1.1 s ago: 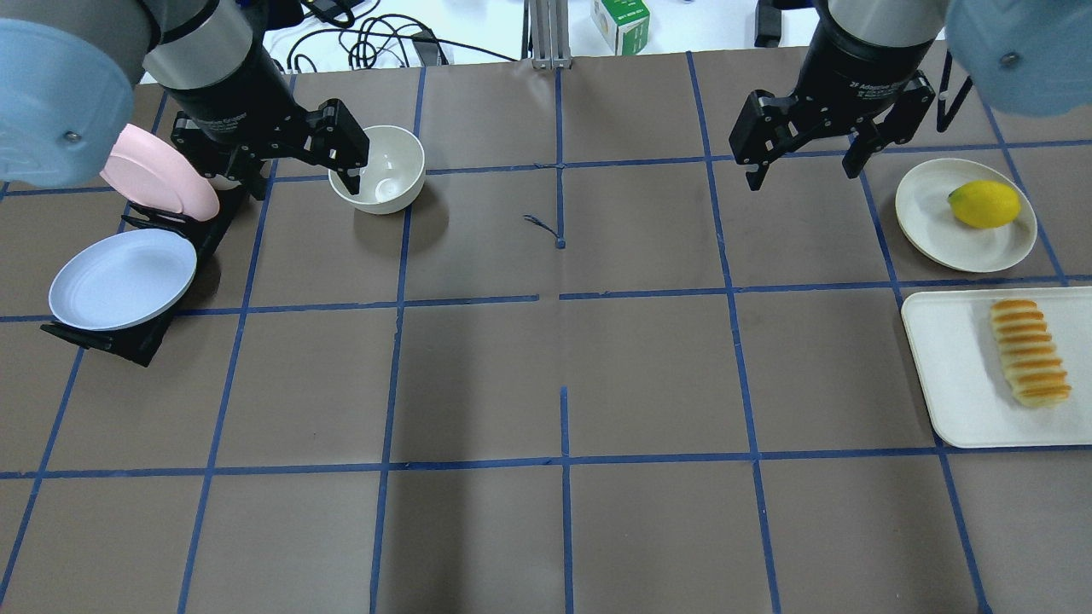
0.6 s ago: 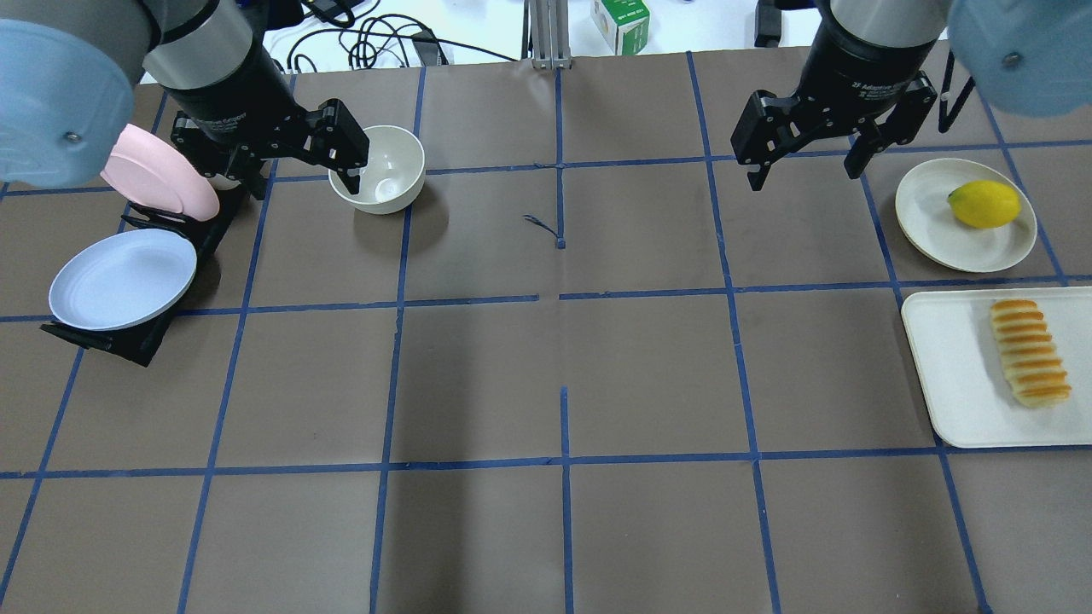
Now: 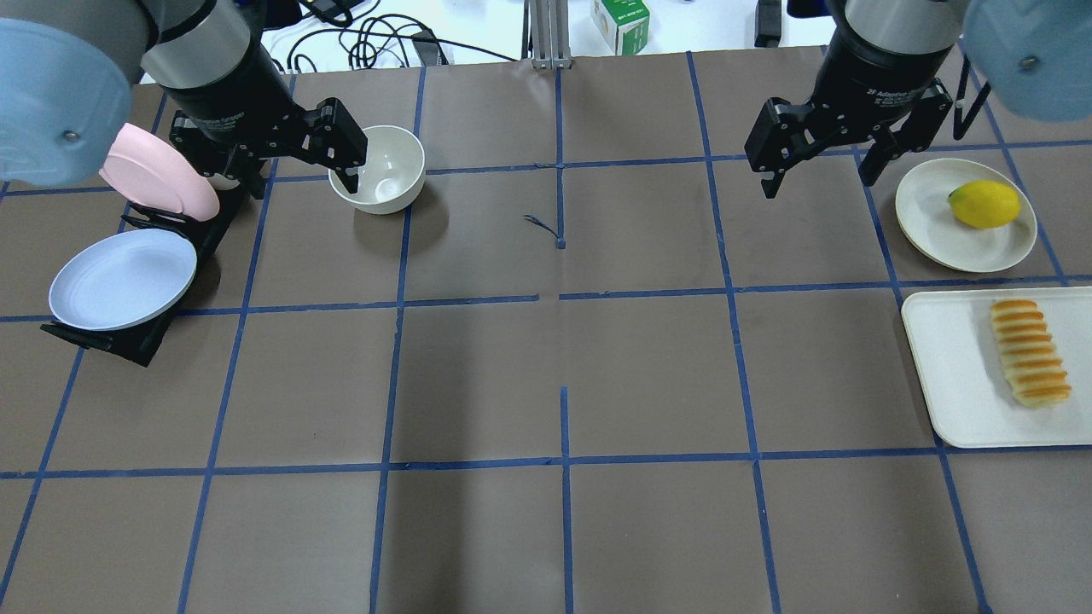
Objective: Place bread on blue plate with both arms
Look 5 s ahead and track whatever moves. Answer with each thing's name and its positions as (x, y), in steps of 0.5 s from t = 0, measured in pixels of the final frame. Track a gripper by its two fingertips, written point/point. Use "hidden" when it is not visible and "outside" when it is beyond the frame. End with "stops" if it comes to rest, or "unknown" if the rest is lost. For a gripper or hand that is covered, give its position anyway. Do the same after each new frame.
robot's left gripper: (267, 191)/(352, 185) (260, 188)/(345, 182) (260, 189)/(345, 184) (253, 191)/(338, 186) (124, 199)/(208, 176) (25, 227)/(101, 193) (7, 274)/(72, 241) (20, 304)/(76, 271) (51, 301)/(80, 282) (65, 290)/(65, 290) (57, 293)/(57, 293)
robot's right gripper: (774, 192)/(864, 182) (788, 199)/(878, 191) (789, 199)/(879, 191) (787, 201)/(877, 194) (788, 203)/(878, 196) (789, 203)/(879, 197) (840, 217)/(927, 212) (913, 257)/(991, 252) (987, 318)/(1065, 315) (1004, 341)/(1076, 337) (997, 347)/(1063, 343)

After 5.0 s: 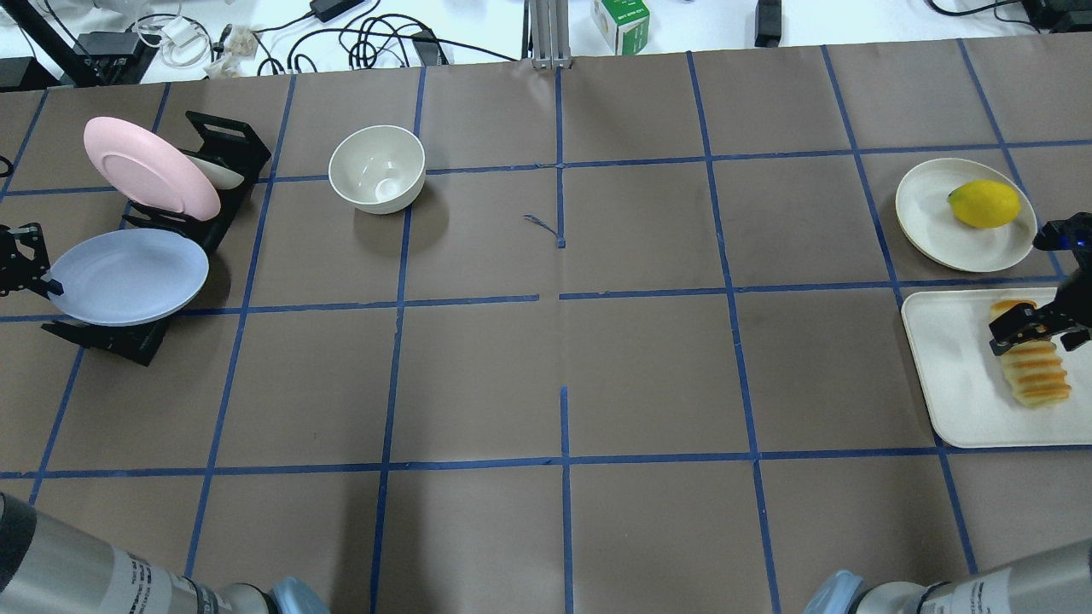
blue plate: (126, 276) (186, 265) (348, 247) (462, 255) (551, 281) (565, 293) stops
ridged bread loaf: (1029, 353) (1030, 352) (1034, 344) (1050, 310) (1011, 269) (901, 264) (761, 278) (664, 288) (589, 296) (569, 294) (570, 288)
robot's left gripper: (57, 292)/(57, 292) (101, 289)/(101, 289) (288, 263)/(288, 263) (440, 275)/(440, 275) (505, 312)/(505, 312) (477, 304)/(496, 293) (413, 247)/(481, 229) (342, 212)/(431, 199) (323, 224)/(414, 218) (286, 226)/(374, 221) (282, 229)/(369, 224)
robot's right gripper: (998, 347)/(1064, 343) (993, 346)/(1055, 341) (1023, 335)/(1038, 334) (1047, 293)/(1060, 292) (1014, 257)/(1023, 256) (896, 245)/(905, 244) (748, 249)/(757, 249) (628, 269)/(636, 269) (571, 286)/(579, 286) (549, 281)/(588, 281) (565, 246)/(628, 247)

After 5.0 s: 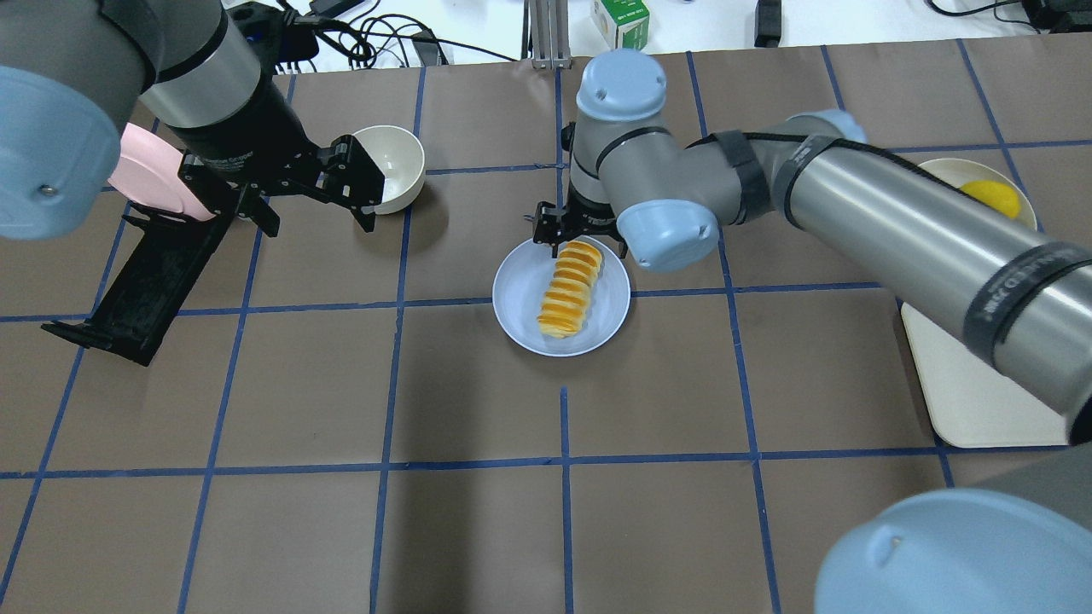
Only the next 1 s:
robot's right gripper: (560, 250)/(622, 251) (681, 191)/(757, 189) (771, 188)/(865, 180)

